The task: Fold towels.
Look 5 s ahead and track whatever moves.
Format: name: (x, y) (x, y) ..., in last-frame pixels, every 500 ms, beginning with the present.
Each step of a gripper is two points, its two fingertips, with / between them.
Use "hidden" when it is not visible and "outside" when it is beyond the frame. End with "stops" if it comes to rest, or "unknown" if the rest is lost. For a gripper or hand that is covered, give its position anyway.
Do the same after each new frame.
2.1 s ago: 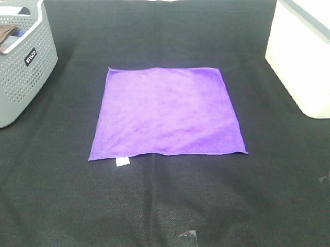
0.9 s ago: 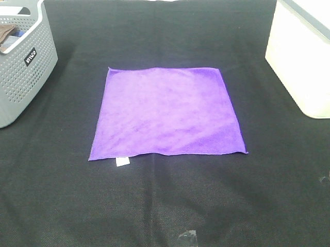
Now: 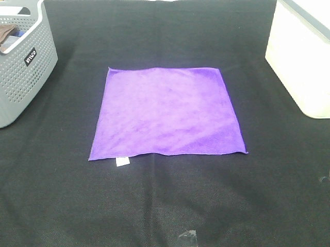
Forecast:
left gripper: outside outside outside outside outside (44, 103)/(4, 115) (83, 112)/(42, 123) (98, 125)/(59, 136) (102, 131)/(63, 143) (103, 132)/(66, 145) (126, 132)/(90, 144)
right gripper: outside outside outside outside outside (267, 94)/(314, 106) (249, 110)/(292, 124) (235, 121)/(273, 135) (230, 125)/(265, 138) (229, 125)/(263, 138) (216, 120)/(245, 138)

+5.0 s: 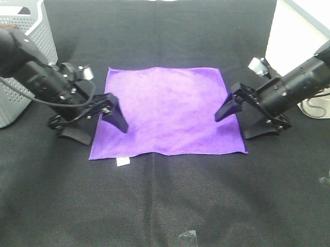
purple towel: (166, 112) (165, 112) (166, 112) (165, 117) (160, 125) (159, 128) (160, 127) (160, 123) (160, 120) stops
left gripper: (126, 132)/(90, 144) (139, 135)/(106, 141) (127, 146)/(123, 146) (122, 147)/(118, 146) (101, 154)/(97, 153) (96, 143)/(93, 142) (108, 118)/(104, 118) (113, 110)/(109, 109) (113, 110)/(110, 109) (115, 106)/(103, 107) (117, 99)/(92, 103)
right gripper: (216, 120)/(245, 138) (195, 130)/(222, 136) (208, 141)/(212, 139) (209, 143)/(212, 142) (214, 142)/(218, 140) (216, 132)/(220, 131) (212, 118)/(216, 117) (211, 110)/(214, 110) (210, 109)/(214, 109) (209, 104)/(218, 106) (207, 95)/(224, 102)

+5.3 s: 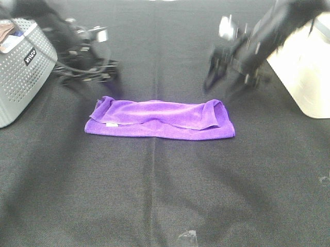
purple towel: (160, 119) (160, 119) (162, 120) (165, 120) (166, 120) (163, 117) (160, 114) (164, 113) (171, 113) (172, 113) (174, 114)
left gripper: (119, 96)/(87, 100) (107, 112)/(78, 117) (110, 117)/(89, 122) (117, 121)/(105, 123) (124, 122)/(120, 122) (132, 112)/(128, 112) (140, 101)/(136, 101) (158, 100)/(155, 100) (200, 104)/(185, 106) (207, 97)/(189, 100) (213, 101)/(195, 106)
right gripper: (206, 90)/(228, 99) (216, 87)/(241, 94) (218, 86)/(244, 93) (218, 86)/(244, 93) (218, 84)/(244, 91) (221, 70)/(247, 76) (223, 55)/(249, 61) (226, 37)/(253, 43) (230, 23)/(257, 30) (230, 17)/(257, 25) (230, 15)/(257, 24)

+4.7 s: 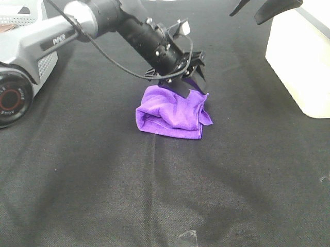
left gripper: (205, 94)/(187, 97) (217, 104)/(200, 111) (224, 106)/(209, 114) (217, 87)/(201, 96) (199, 74)/(179, 84) (179, 84)/(154, 90) (175, 92)/(150, 98) (176, 99)/(151, 105) (148, 90)/(123, 94) (79, 57)/(50, 55) (31, 40)/(1, 34)
right gripper: (230, 15)/(257, 24) (230, 15)/(257, 24) (229, 15)/(257, 24) (231, 11)/(259, 19) (242, 5)/(269, 11) (264, 3)/(290, 3) (268, 2)/(293, 1) (267, 2)/(292, 1) (272, 4)/(298, 3) (286, 11)/(313, 9) (301, 21)/(329, 20)

